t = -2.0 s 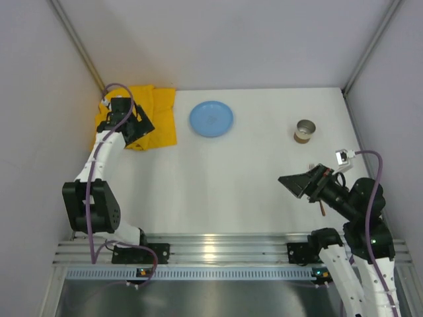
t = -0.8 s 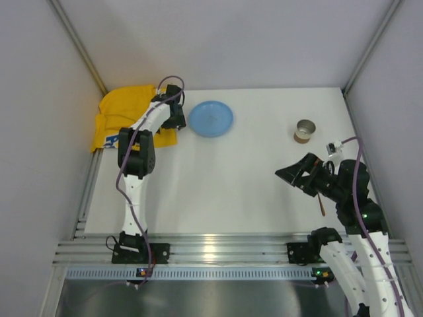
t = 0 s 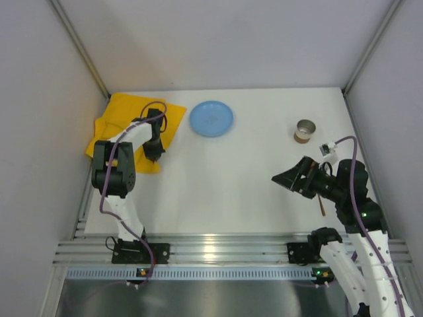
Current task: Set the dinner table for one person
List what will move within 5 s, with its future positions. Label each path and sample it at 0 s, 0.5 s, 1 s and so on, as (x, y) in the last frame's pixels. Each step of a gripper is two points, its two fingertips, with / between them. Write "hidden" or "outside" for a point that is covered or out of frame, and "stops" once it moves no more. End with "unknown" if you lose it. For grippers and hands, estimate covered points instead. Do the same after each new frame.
yellow printed placemat: (135, 132) (151, 171) (206, 200) (207, 200) (207, 200) (207, 201) (208, 200) (225, 183) stops
robot's left gripper: (155, 161)/(155, 161) (196, 189)/(196, 189) (246, 194)/(267, 203) (180, 177)/(204, 178) (149, 200)/(172, 195) (147, 202)/(164, 192) (161, 197)/(161, 197) (167, 171)/(167, 171) (170, 168)/(170, 168) (152, 161)/(172, 154) (179, 126)/(193, 119)
robot's right gripper: (273, 177)/(286, 183) (275, 187)/(289, 192) (277, 182)/(292, 188) (266, 168)/(281, 177) (244, 162)/(258, 170) (233, 159)/(246, 167) (234, 174)/(234, 174) (275, 156)/(275, 156) (282, 167)/(282, 167) (278, 151)/(290, 157) (283, 150)/(297, 156)

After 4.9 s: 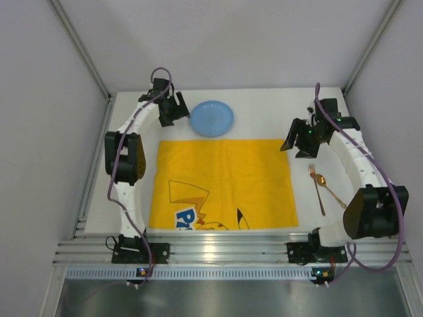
blue plate: (211, 119) (217, 118) (222, 116) (233, 161) (226, 183) (224, 183) stops
metal cup: hidden (305, 131) (305, 131) (305, 131) (305, 131) (305, 131) (303, 130) (293, 128) (273, 141) (269, 147) (268, 149)
robot's left gripper: (174, 125)/(189, 117) (196, 122)/(201, 119) (204, 120)/(204, 120) (211, 148)/(211, 148) (203, 177)/(204, 177) (185, 168)/(207, 167) (184, 147)/(207, 146) (180, 149)/(202, 148) (171, 148)/(195, 145) (166, 151)/(190, 148) (172, 164)/(193, 161)
robot's right gripper: (282, 150)/(295, 156) (288, 142)/(302, 149) (293, 142)/(307, 150) (295, 134)/(317, 145) (298, 128)/(321, 139) (312, 127)/(333, 140) (308, 130)/(323, 139) (302, 128)/(302, 128) (282, 150)/(283, 150) (267, 147)/(289, 152) (310, 169)/(329, 180)

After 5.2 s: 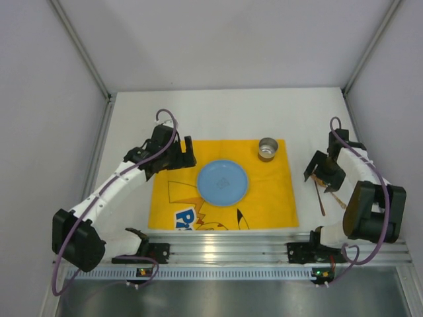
copper fork: (317, 188) (317, 188) (317, 188) (312, 180) (287, 164) (233, 164) (187, 178) (180, 191) stops
robot's left gripper: (174, 164)/(195, 161) (175, 165)/(196, 162) (174, 166)/(195, 163) (176, 163)/(197, 160) (176, 148)/(198, 146) (154, 151)/(179, 148) (138, 155)/(165, 150) (130, 160)/(157, 154) (138, 157)/(164, 152) (165, 162)/(188, 158) (173, 161)/(194, 155)
robot's right gripper: (307, 181)/(325, 190) (310, 184)/(323, 191) (313, 186)/(319, 189) (316, 187)/(316, 187) (287, 139)/(287, 139) (223, 156)/(223, 156) (185, 181)/(185, 181) (176, 187)/(186, 189) (225, 137)/(244, 143) (325, 181)/(345, 197) (328, 184)/(348, 199)

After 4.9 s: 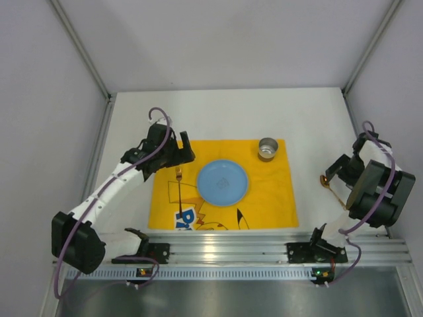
gold spoon: (333, 192) (328, 192) (320, 191) (314, 183) (286, 180) (262, 186) (258, 190) stops
robot's left gripper: (172, 161)/(194, 156) (175, 162)/(196, 157) (180, 156)/(201, 152) (179, 156)/(200, 152) (177, 144)/(199, 140) (164, 149)/(187, 144) (154, 156)/(178, 151) (153, 158)/(177, 152) (149, 157)/(173, 153) (136, 172)/(158, 169) (136, 160)/(157, 157)
robot's right gripper: (329, 184)/(348, 199) (320, 185)/(340, 198) (313, 184)/(327, 191) (318, 186)/(318, 186) (284, 159)/(285, 159) (259, 185)/(259, 185) (260, 185)/(260, 185) (257, 183)/(265, 185) (264, 166)/(271, 167) (269, 162)/(289, 159) (272, 164)/(295, 162)

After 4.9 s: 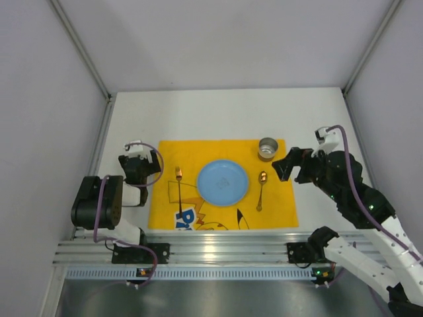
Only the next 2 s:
robot's right gripper: (273, 162)/(296, 161) (272, 172)/(296, 168) (293, 165)/(316, 164) (293, 150)/(315, 148) (293, 149)/(315, 147)

